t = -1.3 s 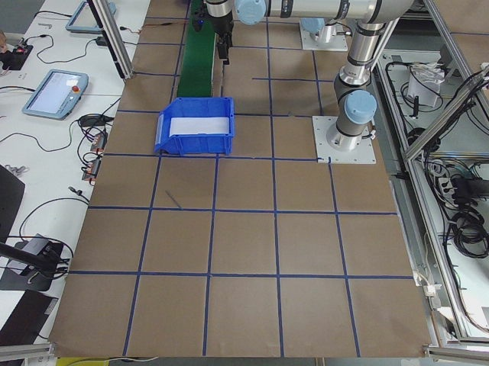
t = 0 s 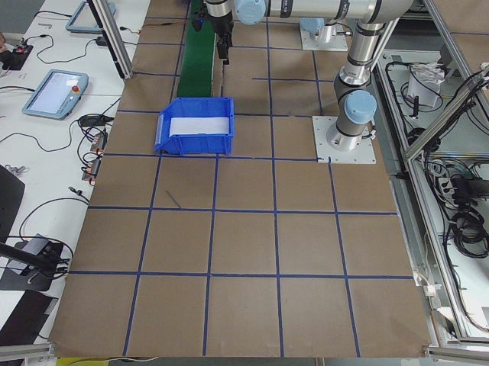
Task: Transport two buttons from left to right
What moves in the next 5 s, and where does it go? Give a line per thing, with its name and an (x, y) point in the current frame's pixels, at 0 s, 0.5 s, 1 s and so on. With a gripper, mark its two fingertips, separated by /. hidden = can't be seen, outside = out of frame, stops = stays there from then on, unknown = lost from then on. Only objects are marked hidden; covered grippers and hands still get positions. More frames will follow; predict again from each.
robot's left gripper: (227, 65)/(230, 48) (227, 65)/(230, 48) (227, 66)/(230, 50) (227, 66)/(230, 50) (226, 66)/(229, 50) (224, 66)/(227, 50) (215, 58)/(218, 40) (215, 59)/(218, 41) (216, 56)/(220, 39) (222, 60)/(227, 44) (229, 63)/(234, 46)

